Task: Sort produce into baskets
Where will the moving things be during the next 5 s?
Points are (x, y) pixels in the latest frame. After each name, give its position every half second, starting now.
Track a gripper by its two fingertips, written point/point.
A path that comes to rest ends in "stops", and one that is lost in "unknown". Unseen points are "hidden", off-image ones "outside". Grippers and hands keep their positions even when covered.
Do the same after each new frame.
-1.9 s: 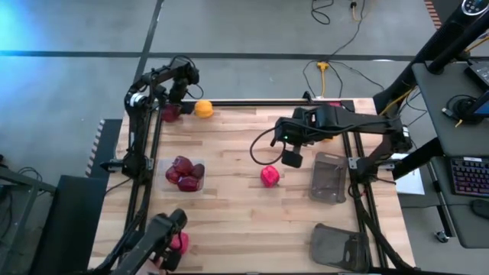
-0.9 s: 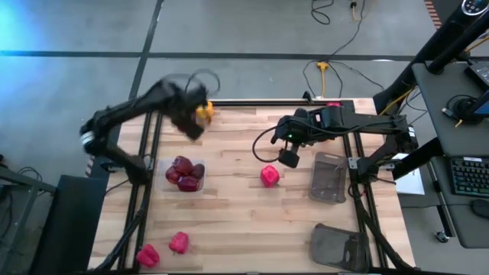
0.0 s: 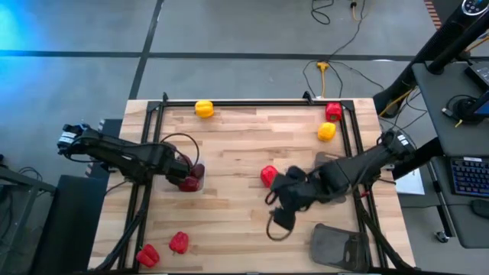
red onion: (179, 166) (176, 167) (172, 166) (168, 166) stops
red bell pepper: (270, 176) (270, 176) (270, 177) (270, 177) (275, 177) (301, 171) (323, 165) (320, 167) (317, 168) (317, 170) (316, 172)
robot's left gripper: (154, 163)/(168, 171) (157, 164)/(174, 174) (185, 180)/(199, 194) (196, 208)/(209, 221) (199, 221)/(211, 237) (185, 246)/(192, 267) (180, 257)/outside (165, 244)/(172, 266) (164, 233)/(172, 253) (168, 240)/(181, 256) (169, 236)/(182, 252)
robot's right gripper: (269, 211)/(276, 189) (271, 222)/(279, 200) (263, 191)/(278, 176) (259, 179)/(273, 166) (264, 183)/(274, 173) (299, 180)/(311, 169) (321, 170)/(336, 163) (312, 168)/(329, 163) (306, 166)/(323, 159) (307, 166)/(324, 160) (308, 163)/(327, 157)

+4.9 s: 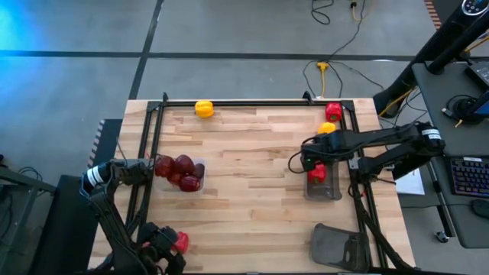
red bell pepper: (179, 243) (179, 243) (179, 243) (187, 242) (258, 214) (261, 206) (264, 198) (264, 202) (293, 191) (318, 182) (320, 187)
robot's left gripper: (169, 234)/(181, 250) (167, 239)/(184, 251) (167, 240)/(187, 248) (184, 239)/(194, 246) (256, 210)/(262, 220) (264, 185)/(270, 199) (258, 190)/(267, 204) (219, 177)/(227, 194) (210, 180)/(218, 196) (219, 190)/(229, 206) (222, 193)/(232, 208)
robot's right gripper: (310, 164)/(329, 158) (296, 156)/(314, 150) (294, 163)/(312, 156) (289, 169)/(304, 159) (294, 213)/(301, 194) (292, 217)/(293, 195) (273, 213)/(270, 191) (261, 209)/(261, 189) (278, 197)/(281, 185) (317, 188)/(324, 178) (313, 185)/(323, 170)

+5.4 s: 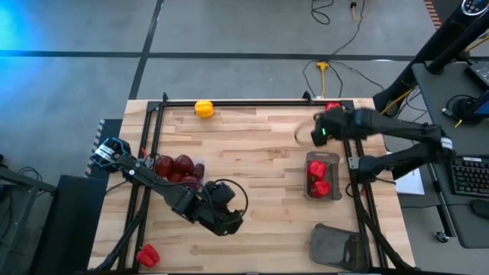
red bell pepper: (333, 112) (333, 112) (333, 112) (333, 112) (332, 112) (325, 113) (317, 114) (311, 123) (331, 157) (332, 163) (330, 163)
robot's left gripper: (232, 196)/(243, 210) (239, 217)/(249, 231) (220, 239)/(231, 253) (199, 213)/(208, 228) (198, 185)/(208, 197) (195, 181)/(206, 193) (199, 184)/(209, 196) (205, 193)/(213, 206) (215, 218)/(218, 236) (189, 249)/(193, 269) (152, 261)/outside
robot's right gripper: (319, 134)/(338, 127) (327, 117)/(346, 114) (322, 114)/(342, 114) (310, 107)/(328, 105) (323, 106)/(340, 102) (319, 116)/(336, 112) (313, 117)/(328, 113) (299, 122)/(314, 114) (319, 162)/(335, 155) (319, 164)/(336, 157) (311, 158)/(329, 151)

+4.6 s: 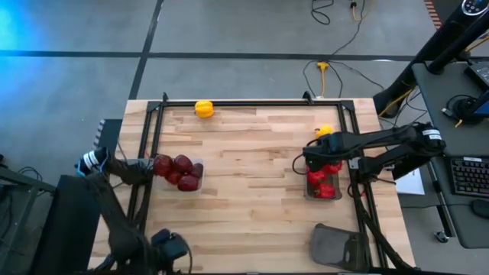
robot's left gripper: (180, 255)/outside (146, 262)/outside (147, 243)/(149, 265) (146, 248)/(141, 269) (155, 246)/(149, 265) (199, 235)/(198, 241) (166, 245)/(163, 262) (155, 242)/(153, 263) (153, 246)/(151, 265) (183, 246)/(181, 257) (248, 210)/(248, 221)
robot's right gripper: (318, 163)/(336, 157) (307, 157)/(325, 150) (296, 141)/(314, 134) (295, 140)/(313, 133) (295, 141)/(313, 135) (294, 150)/(311, 142) (295, 153)/(310, 144) (290, 154)/(306, 145) (283, 170)/(298, 157) (275, 182)/(287, 166) (284, 225)/(293, 205)

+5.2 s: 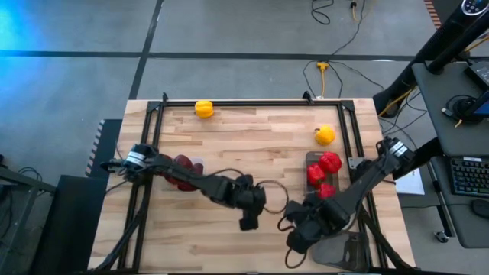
red bell pepper: hidden (266, 210) (272, 211) (272, 212) hidden hidden (318, 183) stops
robot's left gripper: (257, 200)/(258, 211) (252, 191)/(254, 211) (208, 198)/(214, 218) (206, 207)/(213, 226) (209, 204)/(216, 223) (215, 209)/(223, 228) (209, 205)/(216, 225) (211, 187)/(219, 210) (210, 192)/(218, 215) (216, 172)/(223, 192) (233, 155)/(239, 174)
robot's right gripper: (288, 236)/(297, 215) (285, 237)/(291, 215) (266, 225)/(272, 204) (264, 219)/(271, 201) (279, 204)/(285, 192) (309, 178)/(319, 170) (311, 185)/(329, 177) (314, 145)/(333, 139) (318, 137)/(333, 124) (320, 140)/(332, 127) (318, 143)/(329, 130)

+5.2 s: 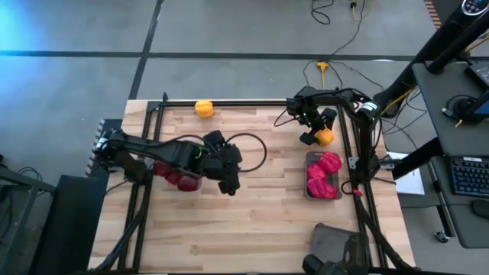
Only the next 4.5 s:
yellow bell pepper: (323, 137) (320, 137) (321, 193) (322, 239) (319, 241) (317, 243) hidden (318, 244) stops
robot's left gripper: (233, 149)/(239, 168) (227, 176)/(230, 196) (215, 203)/(213, 225) (208, 194)/(213, 215) (192, 182)/(200, 199) (163, 154)/(171, 166) (163, 121)/(174, 138) (175, 106)/(186, 120) (188, 101)/(200, 108) (199, 106)/(212, 108)
robot's right gripper: (318, 143)/(328, 131) (313, 141)/(325, 132) (322, 213)/(334, 202) (320, 253)/(328, 237) (316, 259)/(319, 240) (319, 264)/(324, 241) (279, 219)/(290, 198) (248, 159)/(260, 140) (260, 129)/(268, 107) (270, 116)/(277, 96)

